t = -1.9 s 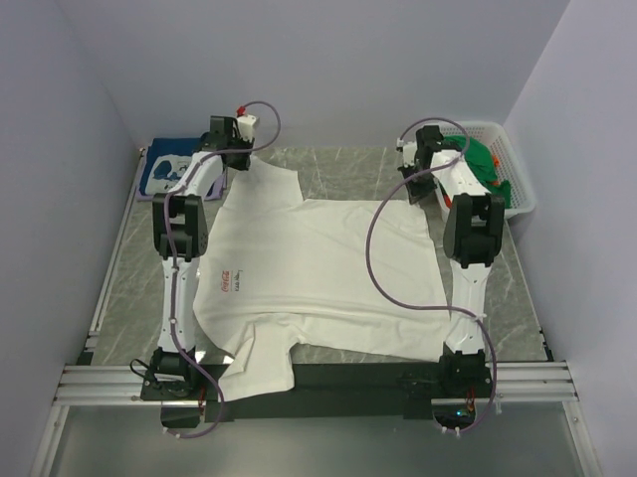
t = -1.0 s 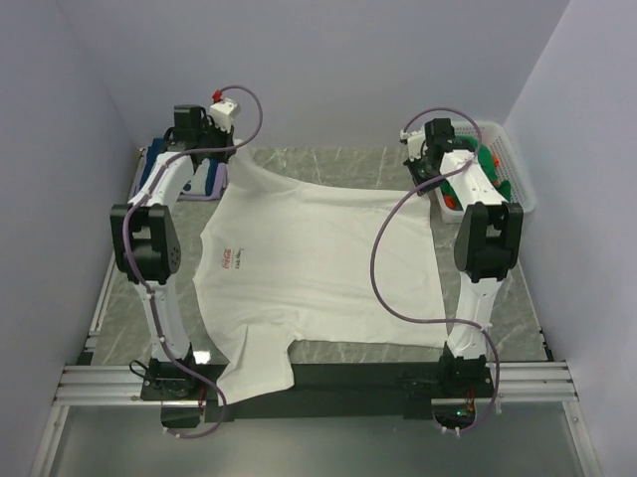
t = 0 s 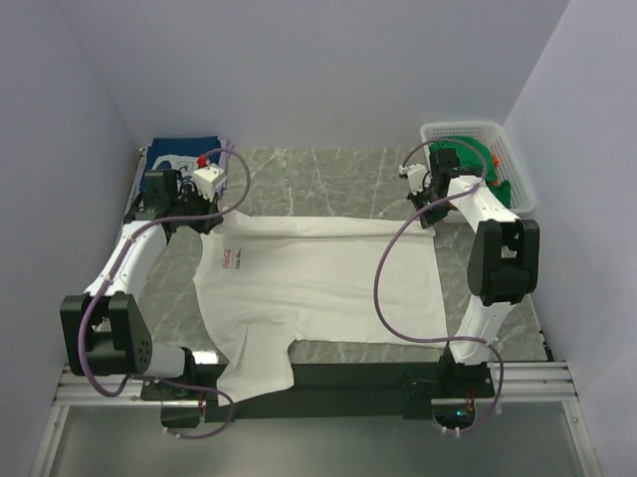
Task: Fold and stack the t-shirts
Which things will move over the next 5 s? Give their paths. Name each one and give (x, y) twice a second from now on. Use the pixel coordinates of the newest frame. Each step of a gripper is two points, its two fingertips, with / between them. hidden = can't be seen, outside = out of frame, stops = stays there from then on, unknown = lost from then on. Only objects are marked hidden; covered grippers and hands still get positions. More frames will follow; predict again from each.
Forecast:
robot's left gripper: (222, 219)/(222, 219) (234, 257)/(234, 257) (234, 253)/(234, 253) (230, 272)/(232, 273) (245, 244)/(253, 255) (272, 231)/(277, 240) (256, 242)/(260, 250) (256, 253)/(256, 253) (266, 260)/(266, 260) (274, 301)/(274, 301) (270, 297)/(270, 297)
robot's right gripper: (424, 225)/(424, 225) (423, 236)/(423, 236) (423, 239)/(423, 239) (422, 259)/(429, 253) (424, 242)/(431, 236) (422, 256)/(428, 249) (424, 266)/(429, 259) (424, 265)/(431, 257) (432, 257)/(440, 248) (435, 262)/(443, 253) (435, 267)/(442, 259)

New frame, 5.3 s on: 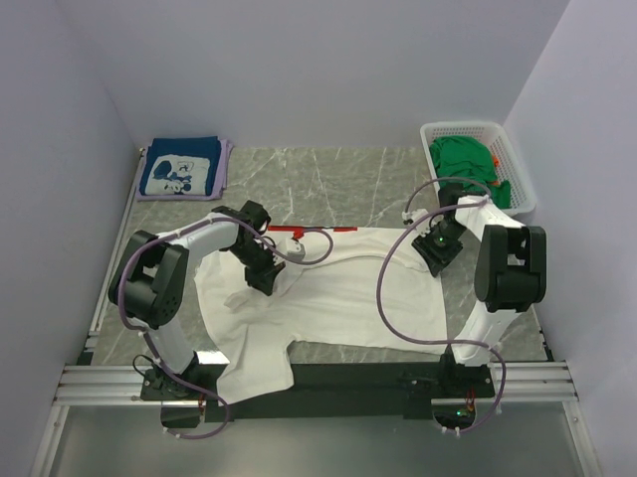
white t-shirt with red print: (311, 294) (311, 294) (311, 294) (311, 295) (311, 296) (311, 296) (311, 296) (311, 296) (304, 293) (298, 290) (296, 289)
robot's left gripper: (271, 294)/(271, 294) (267, 293)/(267, 293) (261, 295)/(261, 295) (246, 265)/(249, 272) (214, 223)/(224, 225) (223, 233)/(231, 232) (225, 232)/(231, 231) (224, 229)/(229, 228) (216, 223)/(216, 223) (210, 222)/(210, 222) (209, 220)/(209, 220)
robot's right gripper: (432, 276)/(441, 266) (437, 266)/(437, 266) (442, 256)/(442, 256) (437, 261)/(443, 251) (425, 230)/(434, 225) (422, 228)/(433, 224) (424, 229)/(432, 226) (423, 230)/(429, 228) (424, 235)/(428, 234) (417, 235)/(426, 233) (404, 272)/(405, 272)

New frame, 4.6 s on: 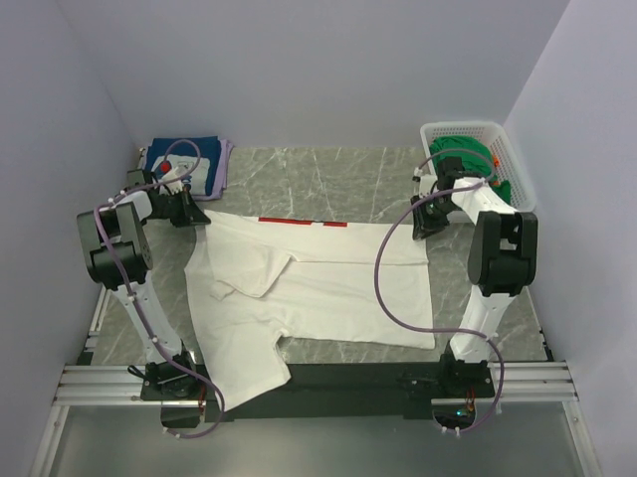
robot's left gripper: (210, 221)/(210, 221) (209, 218)/(209, 218) (205, 213)/(205, 213) (200, 213)/(204, 211) (193, 204)/(204, 202) (206, 231)/(218, 228) (203, 229)/(215, 225) (201, 228)/(214, 222) (199, 230)/(211, 222) (197, 228)/(210, 220) (207, 200)/(215, 198)
robot's right gripper: (414, 237)/(420, 237) (408, 274)/(408, 273) (412, 271)/(412, 271) (405, 259)/(411, 255) (402, 227)/(413, 222) (409, 229)/(425, 226) (409, 229)/(420, 229) (412, 231)/(414, 231) (416, 227)/(416, 227) (415, 223)/(417, 222) (403, 211)/(408, 210)

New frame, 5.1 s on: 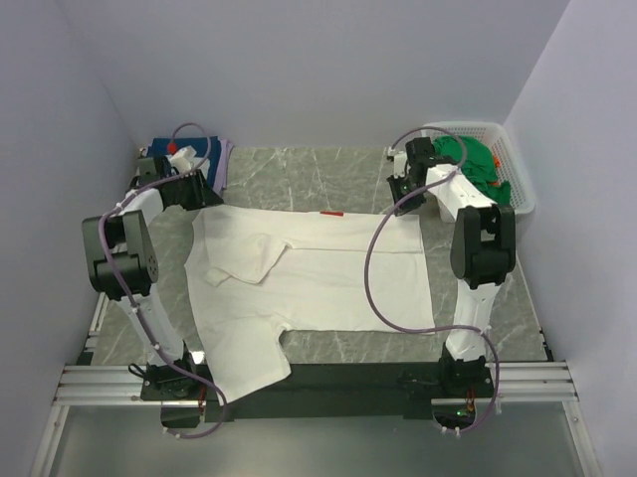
robot's left gripper: (215, 203)/(222, 201) (215, 211)/(220, 209) (217, 204)/(229, 207) (256, 259)/(268, 272) (259, 268)/(264, 274) (271, 267)/(271, 267) (254, 260)/(263, 269) (210, 299)/(217, 312) (205, 308)/(210, 324) (210, 314)/(210, 331) (209, 318)/(209, 318)
robot's right gripper: (396, 214)/(399, 213) (394, 217)/(396, 217) (388, 214)/(402, 209) (409, 216)/(425, 212) (421, 219)/(437, 216) (422, 221)/(437, 218) (422, 248)/(431, 243) (424, 313)/(428, 304) (429, 322)/(432, 311) (433, 314)/(433, 314) (434, 311)/(434, 311)

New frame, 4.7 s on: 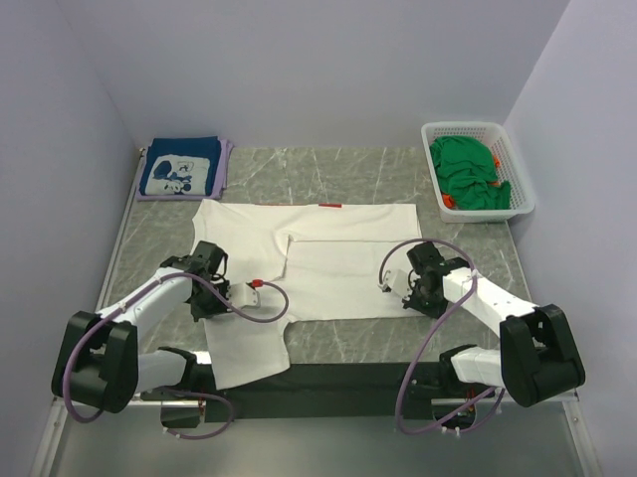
white t-shirt with red print: (298, 273) (297, 271) (297, 265) (300, 251) (301, 246) (301, 244) (301, 247) (303, 256) stops
robot's left gripper: (209, 316)/(210, 317) (208, 312)/(208, 312) (207, 296)/(207, 296) (208, 255)/(208, 255) (213, 247)/(213, 247) (197, 231)/(207, 240) (208, 249)/(216, 252) (208, 266)/(214, 270) (221, 267)/(227, 280) (239, 309)/(240, 325) (247, 314)/(247, 315)
robot's right gripper: (433, 314)/(433, 314) (436, 299)/(436, 299) (439, 287)/(439, 287) (432, 251)/(432, 251) (423, 239)/(423, 239) (420, 231)/(427, 222) (408, 250)/(412, 247) (413, 261)/(417, 258) (413, 256)/(418, 251) (415, 254)/(421, 250) (420, 253)/(427, 248)

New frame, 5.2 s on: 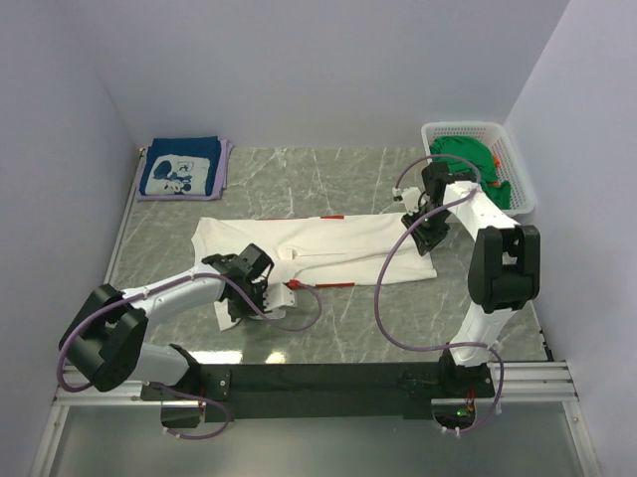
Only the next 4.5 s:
white t-shirt with red print: (304, 258) (310, 253) (310, 252) (310, 253) (310, 253) (310, 255) (313, 262) (315, 275) (321, 257) (321, 248)
robot's left gripper: (245, 315)/(245, 315) (248, 237)/(248, 237) (245, 206)/(245, 206) (246, 217)/(247, 218) (244, 250)/(248, 263) (255, 231)/(260, 236) (248, 245)/(256, 249) (241, 257)/(241, 257) (262, 208)/(262, 208) (258, 184)/(262, 185)
robot's right gripper: (420, 254)/(426, 250) (418, 251)/(425, 246) (414, 251)/(421, 247) (414, 252)/(420, 248) (413, 252)/(419, 248) (400, 235)/(404, 234) (403, 261)/(406, 259) (413, 269)/(416, 266) (415, 274)/(418, 271) (398, 294)/(400, 291)

